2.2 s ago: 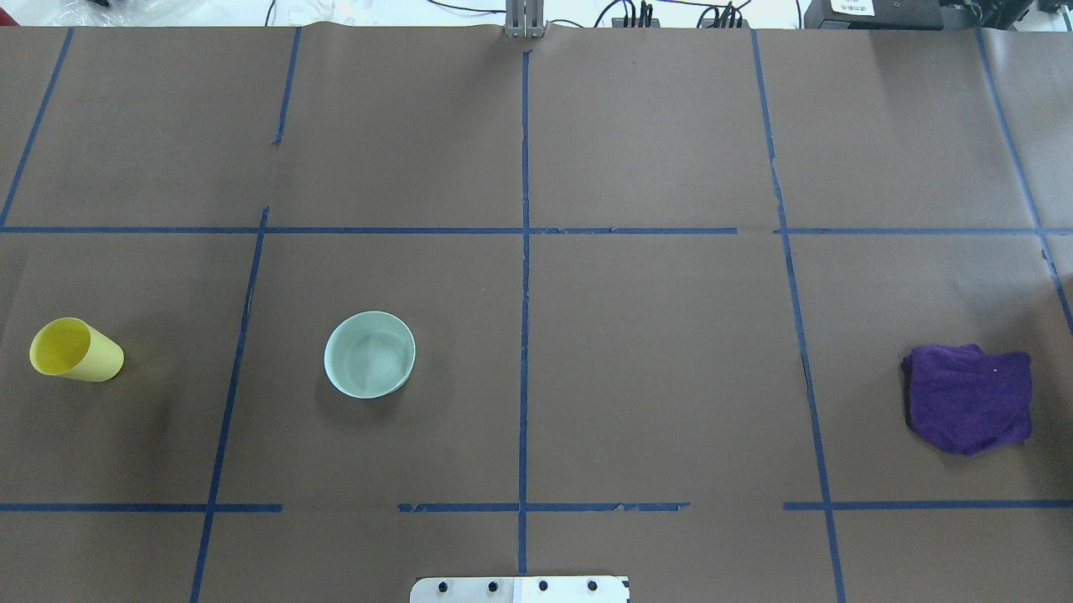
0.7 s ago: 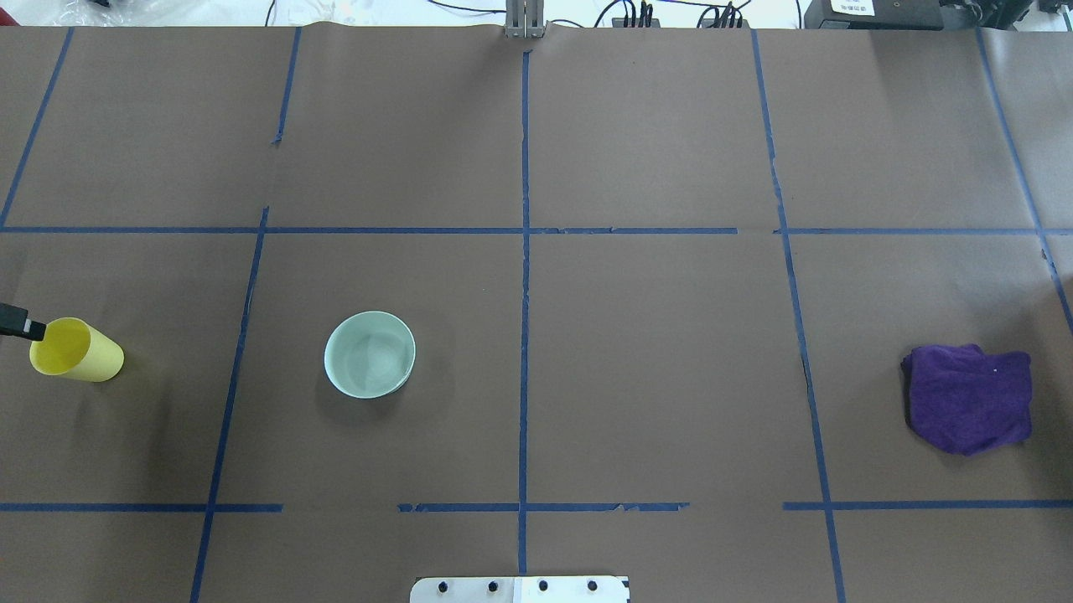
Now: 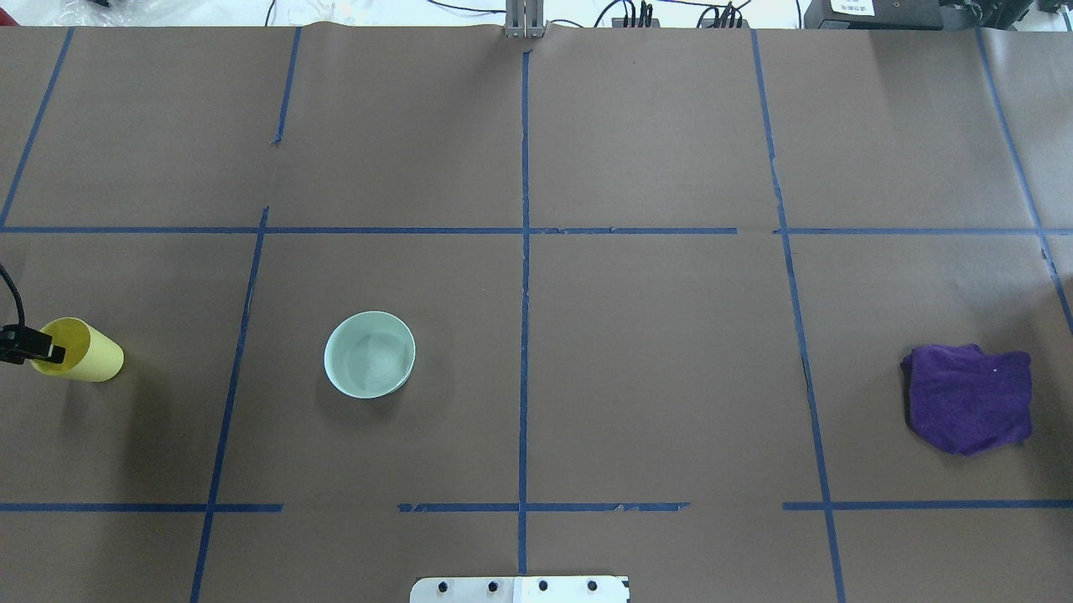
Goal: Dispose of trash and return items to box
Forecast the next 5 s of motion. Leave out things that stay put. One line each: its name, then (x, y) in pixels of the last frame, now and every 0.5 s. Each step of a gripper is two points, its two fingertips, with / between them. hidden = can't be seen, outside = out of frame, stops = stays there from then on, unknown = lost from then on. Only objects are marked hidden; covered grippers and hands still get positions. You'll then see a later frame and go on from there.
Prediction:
yellow cup: (75, 350) (85, 349) (87, 326) (88, 301) (55, 237) hidden hidden hidden hidden hidden hidden
purple cloth: (967, 399) (967, 399) (967, 399) (967, 399) (967, 399) (967, 399) (971, 396) (975, 392) (980, 388) (1055, 324) hidden
robot's left gripper: (18, 354)/(67, 353) (70, 351)/(71, 351) (74, 340)/(75, 340) (71, 310)/(73, 310) (33, 242)/(35, 242) outside outside outside outside outside outside
robot's right gripper: outside outside outside (1045, 306)/outside (1018, 349)/outside (987, 388)/(1047, 395) (978, 406)/(1030, 412) (983, 404)/(991, 405) (1002, 384)/(1006, 384) outside outside

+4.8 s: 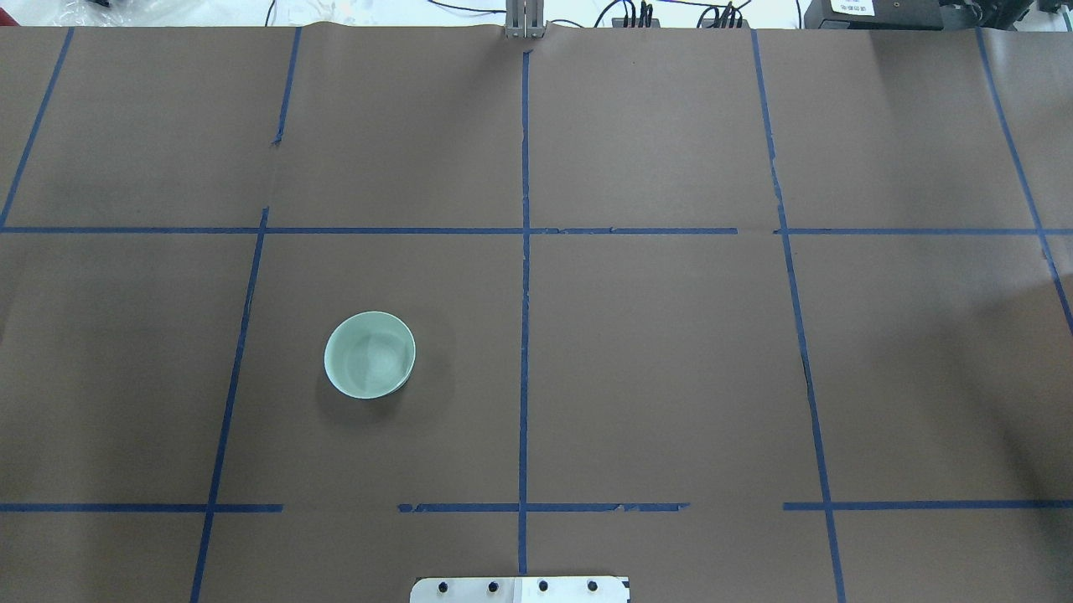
robot's left gripper: outside outside outside outside outside outside (23, 241)/(91, 246) (166, 323)/(232, 318) (262, 361)/(326, 351) (299, 370)/(357, 361) (320, 373)/(350, 368)

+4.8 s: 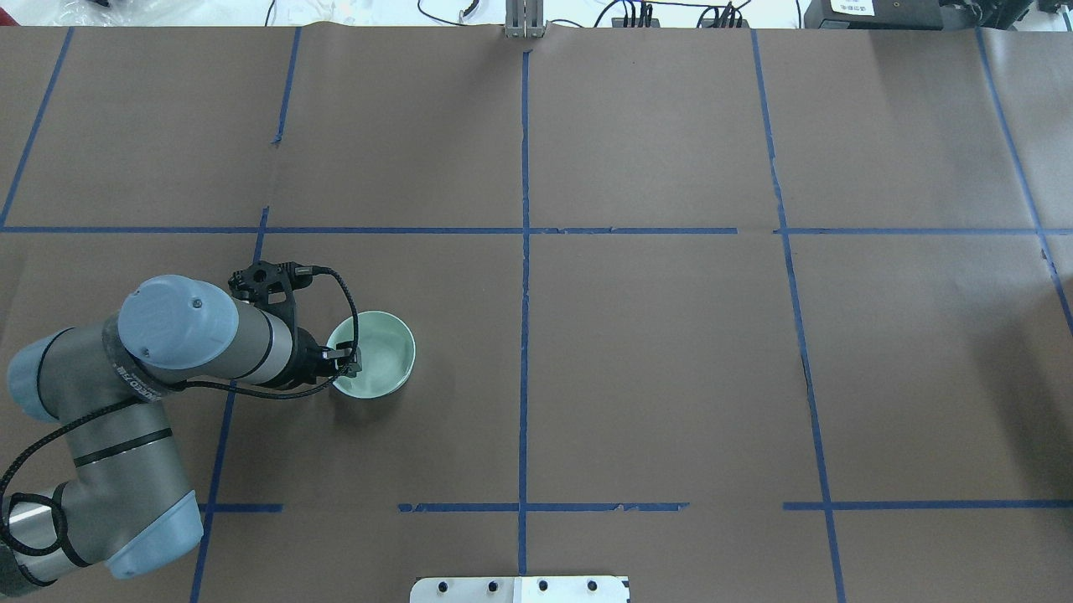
pale green bowl: (369, 355) (372, 360) (285, 294) (187, 220) (45, 165) hidden hidden hidden hidden hidden hidden
robot's left gripper: (310, 374)/(358, 367) (335, 367)/(337, 367) (281, 298)/(284, 297) (150, 219)/(153, 219) (4, 158)/(7, 158) outside outside outside outside outside outside

